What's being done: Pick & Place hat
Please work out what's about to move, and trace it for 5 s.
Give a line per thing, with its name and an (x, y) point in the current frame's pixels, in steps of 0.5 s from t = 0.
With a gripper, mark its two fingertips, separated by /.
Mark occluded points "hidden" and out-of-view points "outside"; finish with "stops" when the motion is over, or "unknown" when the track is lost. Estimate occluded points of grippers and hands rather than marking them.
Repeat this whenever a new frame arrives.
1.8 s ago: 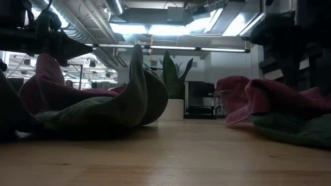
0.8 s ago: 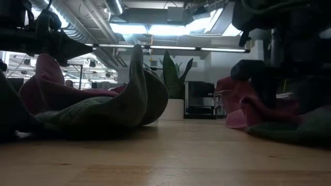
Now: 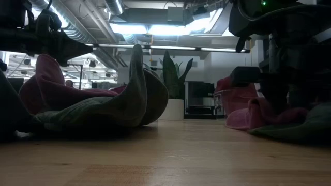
red cap: (280, 114) (280, 114) (280, 112) (270, 102) (264, 92) (260, 92) (241, 67) (192, 43) (153, 34) (143, 30) (154, 26)
robot's right gripper: (287, 137)/(280, 136) (279, 130)/(275, 130) (270, 124)/(269, 124) (249, 103)/(248, 103) (241, 89)/(240, 89) (235, 88)/(234, 88) (208, 45)/(208, 45) outside/(175, 0) outside (155, 0)/(155, 1) outside

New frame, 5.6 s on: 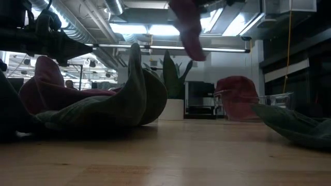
red cap: (187, 24) (218, 34) (242, 34) (247, 43) (250, 56) (248, 73) (247, 84) (243, 91) (239, 93) stops
robot's right gripper: (198, 8)/(199, 8) (229, 16)/(229, 16) (253, 16)/(254, 16) (262, 20)/(262, 21) (265, 40)/(265, 40) (260, 56)/(260, 56) (259, 67)/(259, 67) (254, 76)/(254, 76) (249, 80)/(250, 80) (241, 75)/(246, 76) (239, 55)/(248, 55)

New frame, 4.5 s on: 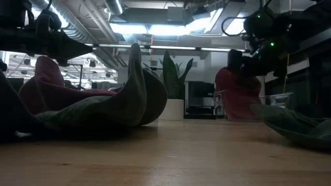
robot's right gripper: (240, 74)/(246, 76) (239, 54)/(247, 54) (229, 53)/(229, 53) (230, 69)/(230, 69) (231, 82)/(231, 82) (228, 94)/(228, 94) (229, 73)/(229, 73) (220, 46)/(220, 46) (222, 26)/(221, 31) (246, 24)/(240, 40) outside

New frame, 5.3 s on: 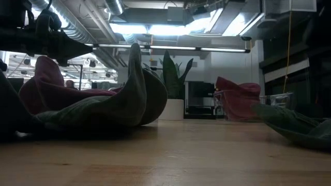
green cap: (303, 127) (303, 127) (303, 127) (303, 127) (304, 125) (306, 122) (293, 81) hidden hidden (202, 3) (124, 8)

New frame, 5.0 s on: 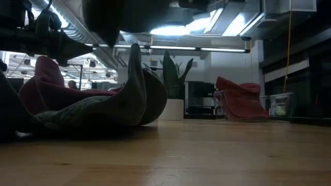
green cap: (124, 8) (90, 21) (84, 38) (77, 55) (104, 80) (111, 88) (104, 91) stops
red cap: (69, 93) (69, 93) (70, 98) (71, 102) (70, 101) (66, 98) stops
green cap: (108, 100) (108, 100) (108, 104) (109, 107) (105, 107) (106, 112) stops
robot's right gripper: outside outside (104, 3)/(104, 6) (109, 15)/(109, 19) (136, 45)/(137, 51) (154, 60)/(156, 69) (191, 65)/(192, 75) (189, 49)/(185, 53) (161, 40)/(156, 41) (146, 50)/(140, 51) (151, 32)/(146, 37)

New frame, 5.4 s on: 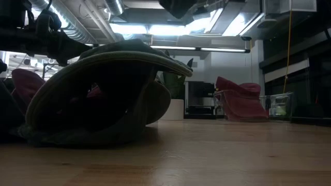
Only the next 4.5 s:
green cap: (104, 91) (104, 91) (104, 91) (104, 91) (104, 91) (105, 92) (107, 93) (112, 90) (123, 85) (127, 81)
red cap: (66, 98) (66, 98) (66, 98) (66, 98) (66, 98) (67, 98) (68, 97) (77, 91) (103, 77) (117, 67)
green cap: (106, 112) (106, 112) (106, 112) (106, 112) (106, 112) (106, 112) (106, 112) (112, 112) (123, 114) (128, 116)
robot's right gripper: (180, 8)/(172, 17) (210, 16)/(204, 24) (197, 22)/(192, 29) (158, 45)/(157, 51) (129, 65)/(131, 69) (128, 87)/(131, 91) (128, 94)/(128, 94) (119, 70)/(120, 70) (128, 51)/(128, 51) (151, 35)/(151, 35)

